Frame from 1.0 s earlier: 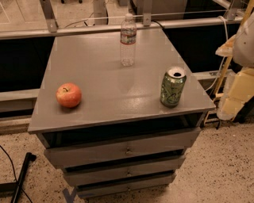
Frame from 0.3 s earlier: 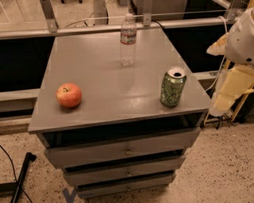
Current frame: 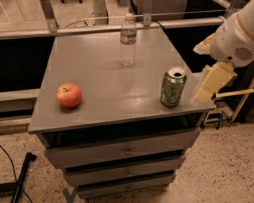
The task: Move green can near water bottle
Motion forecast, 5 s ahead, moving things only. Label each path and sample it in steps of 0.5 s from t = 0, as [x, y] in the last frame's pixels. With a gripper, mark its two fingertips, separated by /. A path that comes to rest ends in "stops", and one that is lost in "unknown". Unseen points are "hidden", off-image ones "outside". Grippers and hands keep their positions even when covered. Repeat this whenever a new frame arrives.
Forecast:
green soda can: [173, 87] [173, 87] [173, 87] [173, 87] [173, 87] [171, 77] [169, 66] [165, 56] [156, 45] [155, 48] [154, 50]
robot gripper: [196, 102]/[194, 50] [182, 94]/[190, 43] [174, 92]/[184, 49] [169, 94]/[179, 60] [164, 96]/[173, 71] [163, 83]/[171, 64] [162, 69]/[168, 56] [158, 56]/[163, 48] [150, 45]/[155, 37] [149, 47]/[154, 40] [147, 50]/[153, 40]

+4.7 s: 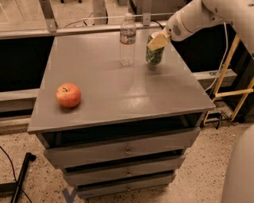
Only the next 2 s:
green soda can: [155, 48] [153, 51] [151, 54] stops
robot gripper: [149, 48]/[154, 40] [146, 51]/[153, 39] [142, 54]/[152, 38] [147, 51]/[160, 33] [153, 47]/[167, 27]

